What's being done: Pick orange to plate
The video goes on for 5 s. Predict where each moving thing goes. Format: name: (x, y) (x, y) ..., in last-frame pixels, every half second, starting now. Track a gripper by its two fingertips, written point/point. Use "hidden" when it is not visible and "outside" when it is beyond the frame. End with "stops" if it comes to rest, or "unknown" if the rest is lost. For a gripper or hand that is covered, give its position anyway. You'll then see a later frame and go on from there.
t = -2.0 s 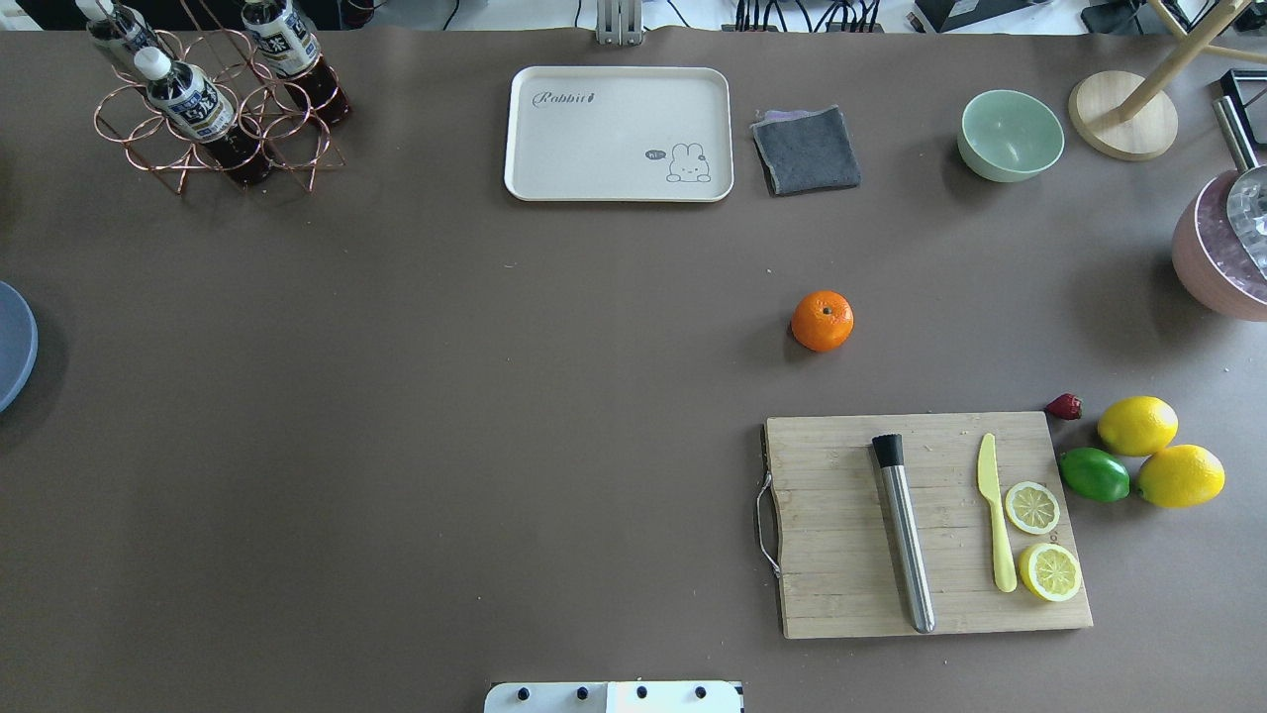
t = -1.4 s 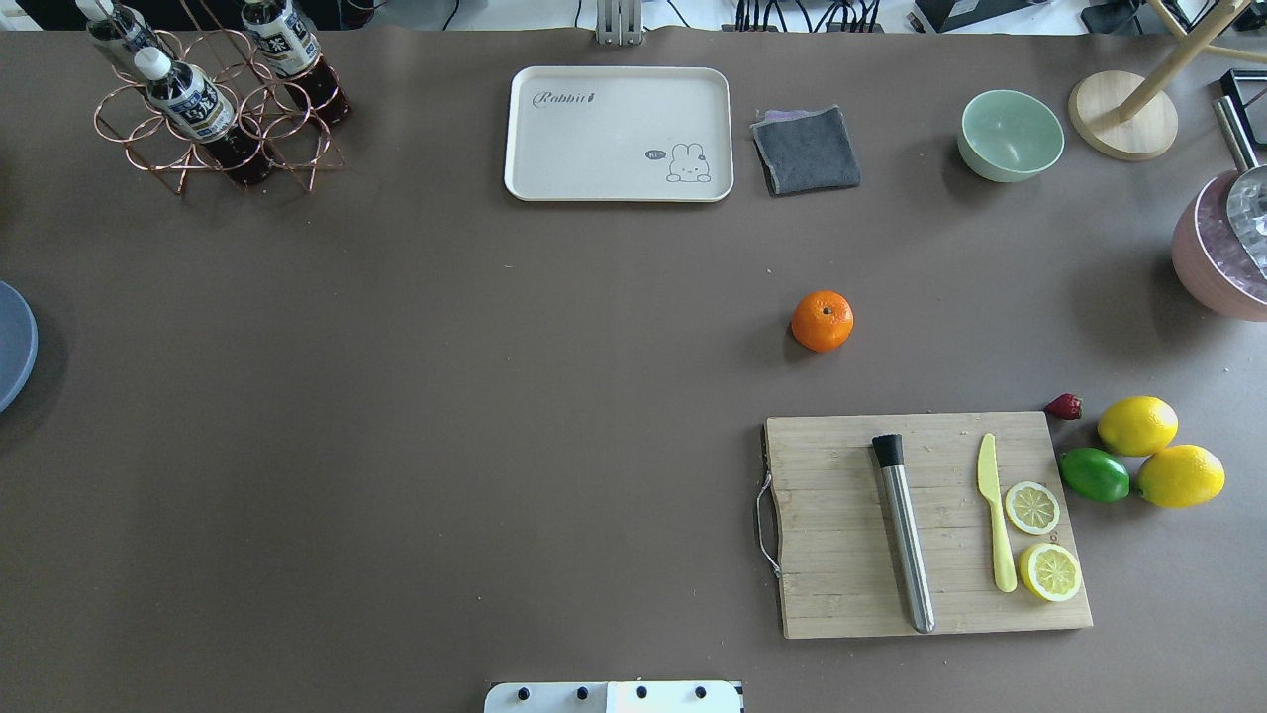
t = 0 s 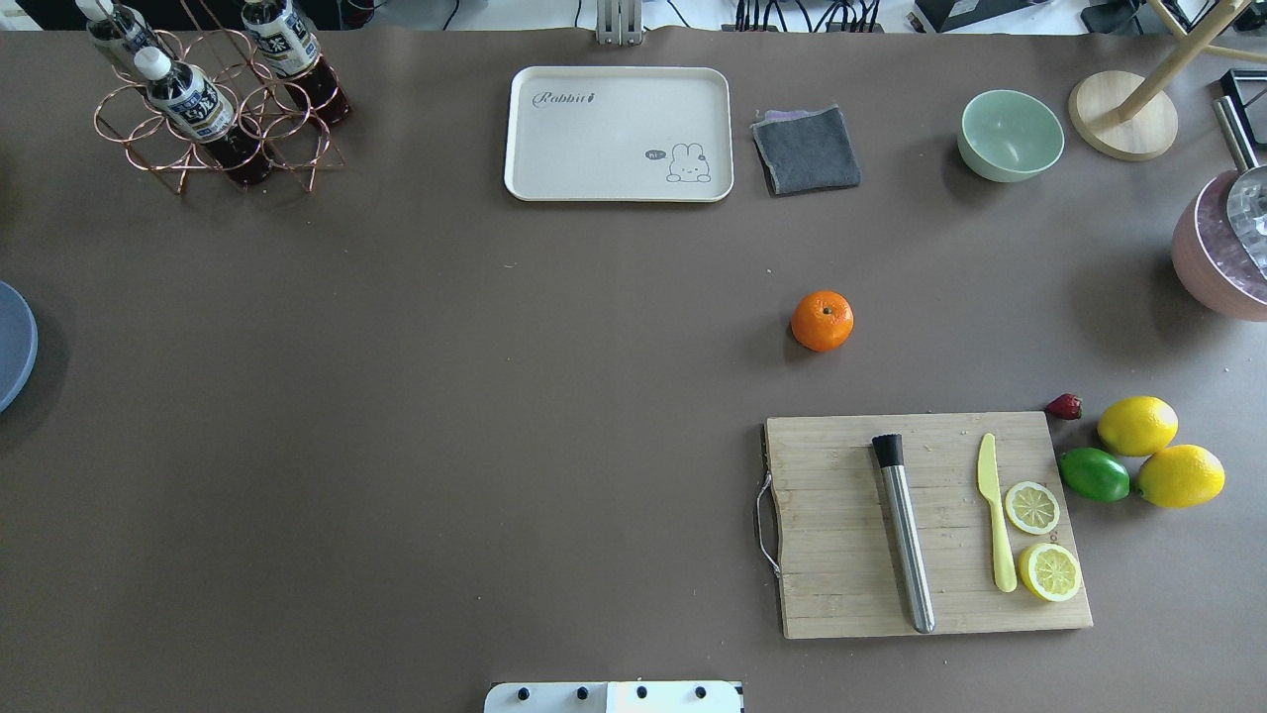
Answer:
blue plate: (0, 343) (0, 343) (0, 343) (0, 343) (0, 343) (0, 343) (0, 343) (0, 343) (0, 343) (0, 342) (12, 315)
robot's right gripper: outside outside outside outside outside outside outside outside outside outside (1231, 289)/outside

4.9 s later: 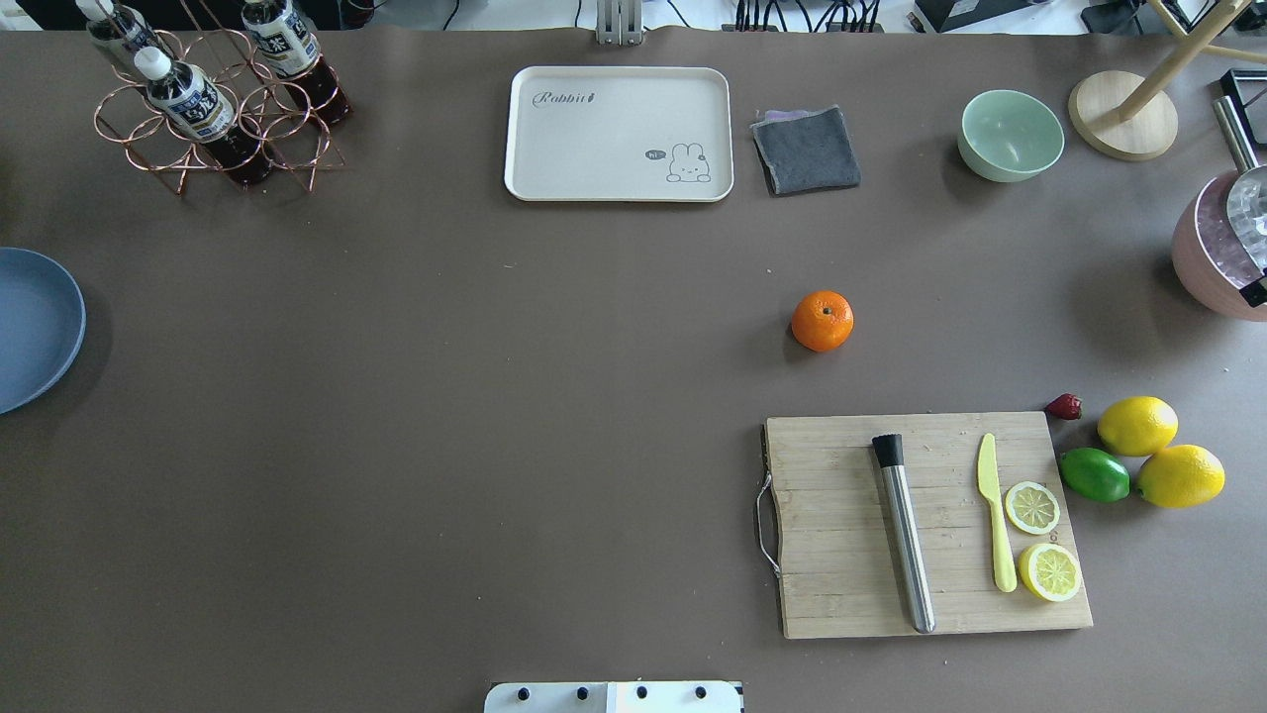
blue plate: (0, 333) (68, 256) (188, 242) (427, 292) (543, 357) (605, 404) (619, 421) stops
orange: (822, 321) (822, 321) (822, 321) (822, 321) (822, 321) (822, 321) (822, 321) (817, 318) (811, 311) (794, 308) (661, 350)
robot's left gripper: outside outside (166, 285)/(168, 284) (347, 334)/(349, 333) (467, 403)/(470, 402) (521, 440)/(523, 440) (530, 453)/(532, 452) (532, 452)/(534, 451) (529, 453)/(539, 449) (490, 448)/(541, 428) (320, 359)/(374, 347)
robot's right gripper: (1246, 302)/outside (1140, 247)/(1206, 230) (968, 243)/(1042, 231) (842, 280)/(914, 273) (808, 326)/(878, 319) (797, 339)/(866, 334) (792, 341)/(860, 337) (783, 336)/(847, 331) (788, 324)/(845, 319) (757, 305)/(811, 305) (610, 364)/(669, 371)

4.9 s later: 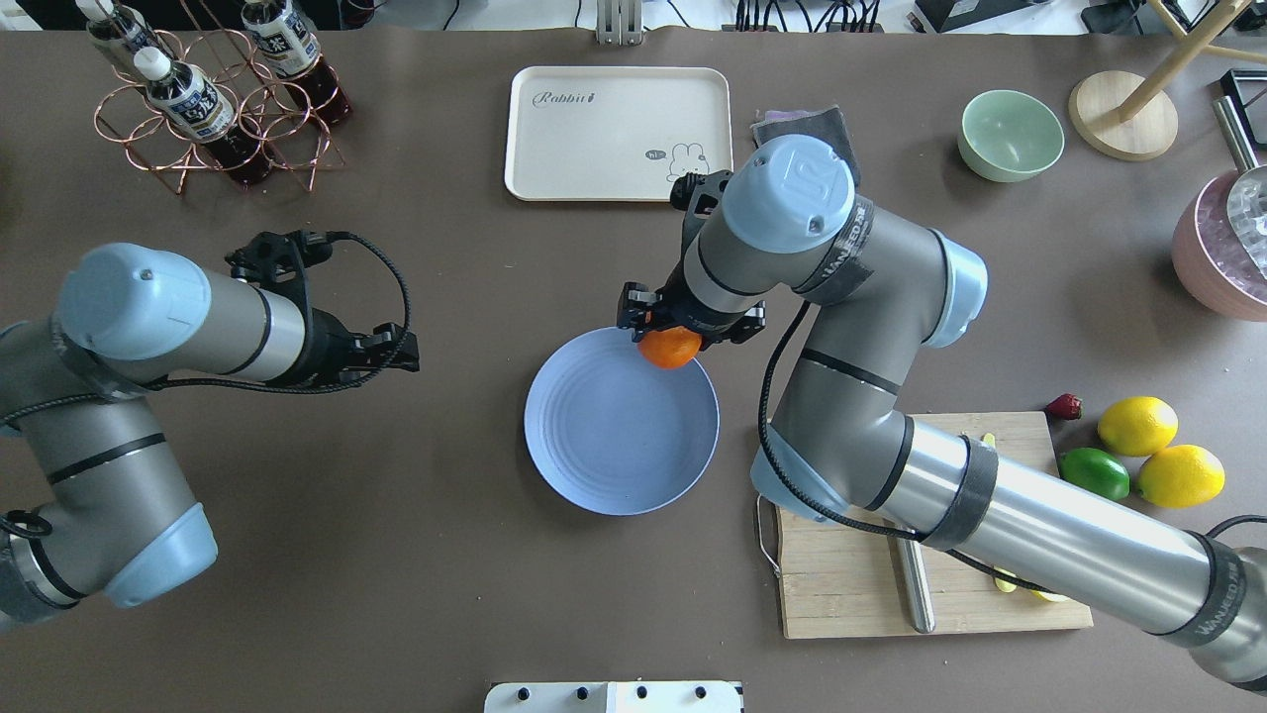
orange: (669, 339) (628, 394) (615, 419) stops
robot's left gripper: (361, 379)/(414, 364) (250, 327)/(305, 318) (248, 322)/(304, 313) (245, 315)/(302, 307) (126, 268)/(184, 263) outside outside outside outside stops
robot's right gripper: (637, 341)/(695, 348) (580, 415)/(638, 419) (586, 421)/(643, 425) (585, 417)/(658, 422) (711, 347)/(785, 349) (1016, 286)/(1087, 272) outside outside stops

